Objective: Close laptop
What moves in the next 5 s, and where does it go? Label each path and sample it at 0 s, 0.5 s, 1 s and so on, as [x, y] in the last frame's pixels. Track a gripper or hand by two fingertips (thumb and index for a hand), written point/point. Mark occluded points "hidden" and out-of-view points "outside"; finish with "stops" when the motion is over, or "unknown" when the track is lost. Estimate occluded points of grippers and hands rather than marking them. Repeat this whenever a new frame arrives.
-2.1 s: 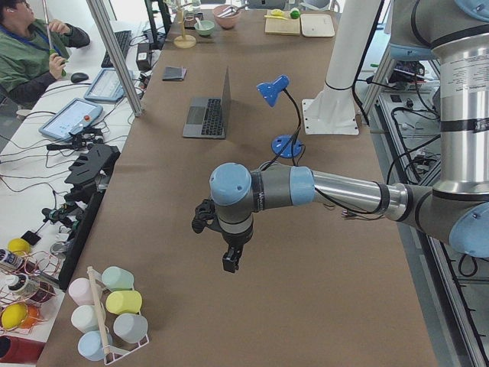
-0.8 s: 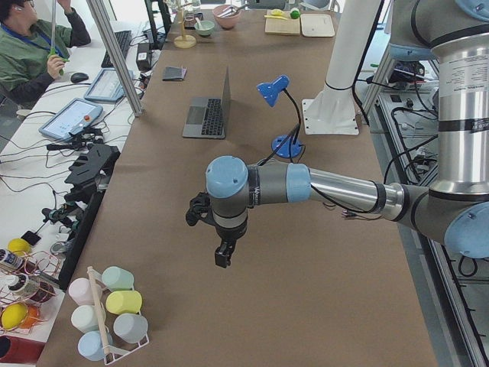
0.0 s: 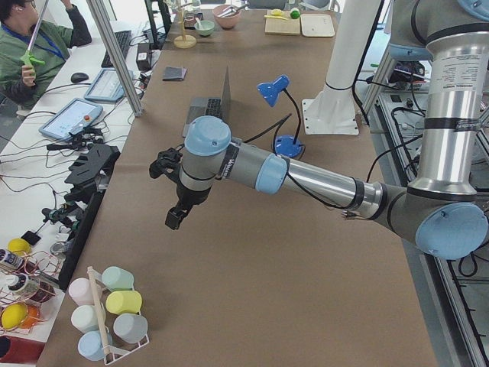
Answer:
green-handled reacher stick: [35, 35] hidden hidden hidden hidden hidden hidden hidden hidden [38, 8] [37, 4]
left gripper: [170, 228]/[175, 226] [183, 198]/[187, 196] [196, 167]/[199, 165] [207, 140]/[210, 138] [212, 126]/[214, 123] [217, 111]/[219, 109] [227, 105]/[229, 103] [228, 103]/[229, 101] [227, 102]/[229, 100] [225, 102]/[227, 100] [219, 105]/[221, 102]
right gripper: outside outside outside [240, 33]/[242, 32] [243, 43]/[245, 42] [246, 53]/[248, 52] [247, 60]/[249, 60] [243, 63]/[245, 62] [238, 65]/[240, 63] [233, 66]/[234, 65] [226, 68]/[227, 66]
hand on the left: [29, 66]/[35, 70] [25, 43]/[27, 45] [20, 20]/[20, 20] [17, 2]/[14, 0] outside outside outside outside outside [33, 9]/[39, 11] [26, 5]/[33, 4]

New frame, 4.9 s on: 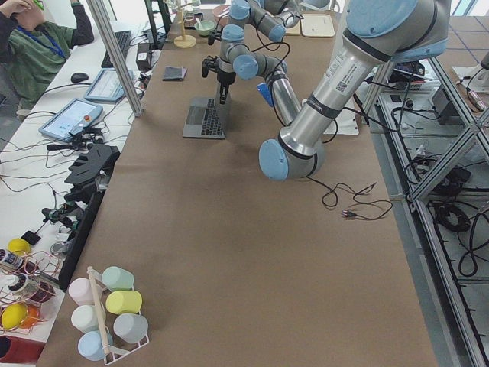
left gripper: [222, 104]/[223, 102] [214, 106]/[215, 104] [206, 108]/[207, 106] [198, 110]/[200, 108] [192, 115]/[194, 112] [187, 119]/[188, 117] [185, 124]/[187, 121] [186, 129]/[187, 127] [187, 133]/[188, 131] [187, 132]/[189, 130] [190, 117]/[193, 115]
right gripper: [228, 67]/[229, 66] [220, 70]/[222, 68] [212, 72]/[214, 71] [205, 75]/[207, 74] [201, 79]/[202, 78] [196, 84]/[198, 82] [195, 88]/[196, 87] [195, 93]/[196, 91] [195, 96]/[197, 95] [195, 95]/[197, 93] [190, 75]/[193, 73]
hand on the right: outside outside outside [59, 1]/[62, 0] [58, 1]/[62, 0] [58, 1]/[61, 0] [57, 1]/[60, 0] [56, 1]/[59, 0] [54, 1]/[57, 0] [50, 2]/[52, 0] [47, 2]/[50, 0]

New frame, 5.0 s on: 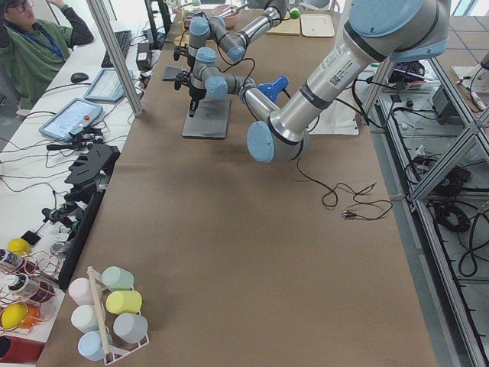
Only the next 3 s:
green-handled reacher stick: hidden hidden hidden [45, 5] [45, 13] [45, 22] [45, 27]
left gripper: [190, 117]/[193, 115] [193, 140]/[197, 139] [196, 163]/[201, 163] [198, 186]/[205, 188] [206, 216]/[212, 217] [213, 246]/[219, 246] [217, 263]/[223, 262]
right gripper: [190, 75]/[193, 73] [205, 55]/[208, 54] [220, 34]/[223, 34] [235, 14]/[238, 14] outside outside outside

